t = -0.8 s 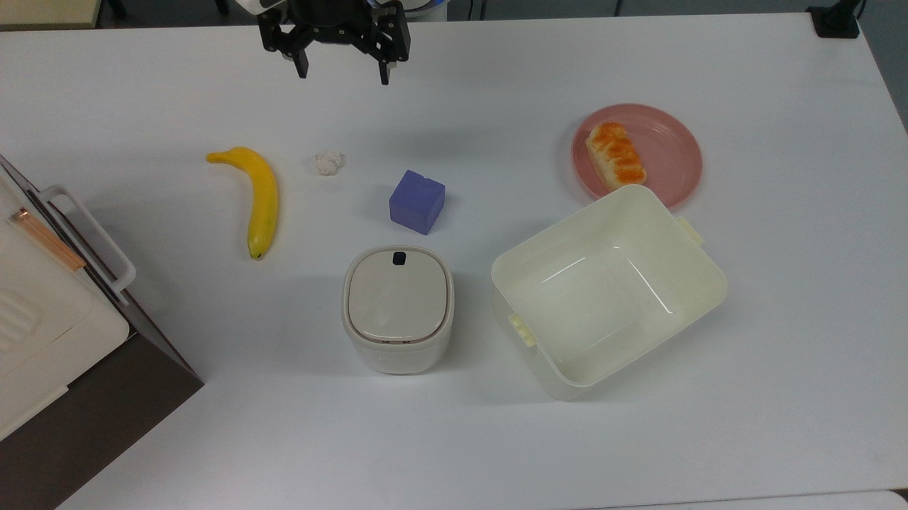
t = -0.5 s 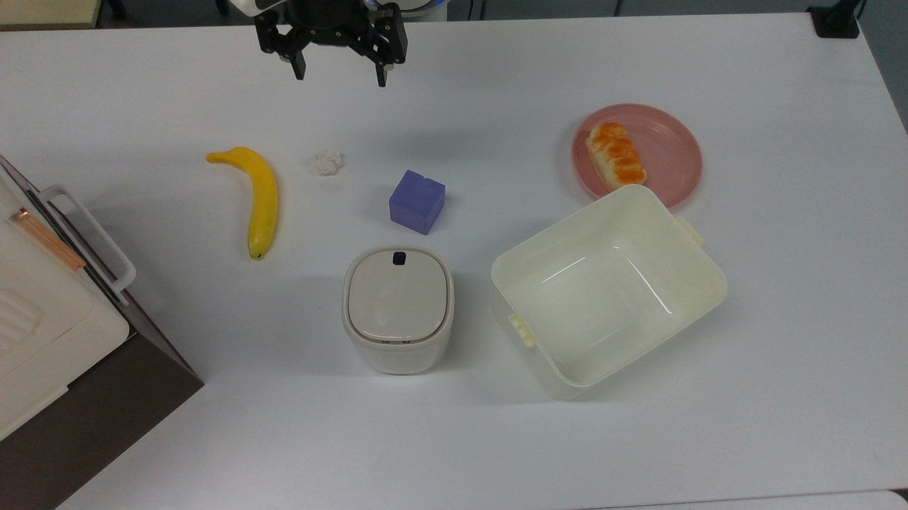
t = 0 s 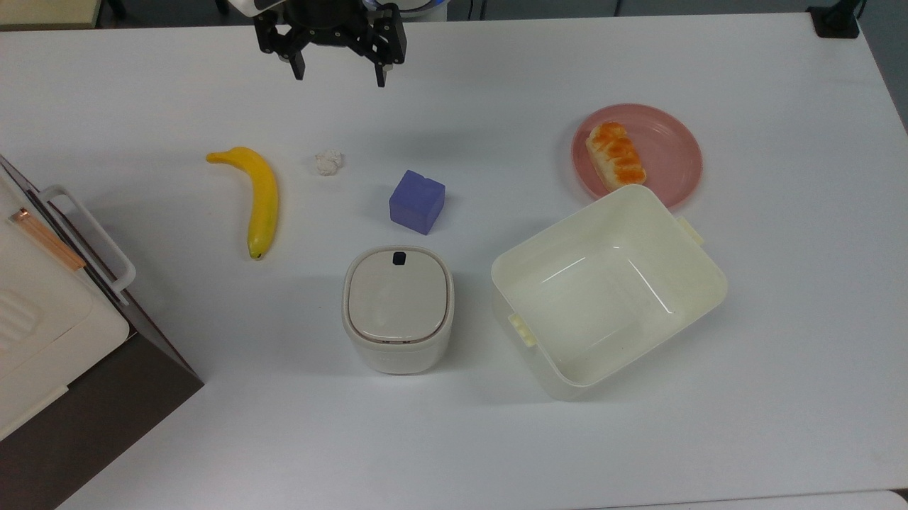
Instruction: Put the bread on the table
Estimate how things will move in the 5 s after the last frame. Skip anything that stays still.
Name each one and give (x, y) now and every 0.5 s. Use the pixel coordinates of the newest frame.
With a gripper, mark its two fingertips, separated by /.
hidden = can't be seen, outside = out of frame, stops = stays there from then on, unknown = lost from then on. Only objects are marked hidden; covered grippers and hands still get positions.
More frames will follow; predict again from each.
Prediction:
golden bread loaf: (616, 156) (616, 156) (616, 156) (616, 156) (616, 156) (616, 156) (616, 156) (614, 157) (581, 137) (503, 160) (484, 165)
gripper: (304, 75)/(378, 81) (305, 76)/(379, 82) (305, 82)/(379, 88) (310, 92)/(381, 97) (440, 104)/(508, 97) (579, 123)/(637, 114) (603, 145)/(652, 138) (598, 160)/(633, 155) (577, 140)/(598, 136) (474, 155)/(508, 149) (402, 158)/(465, 156)

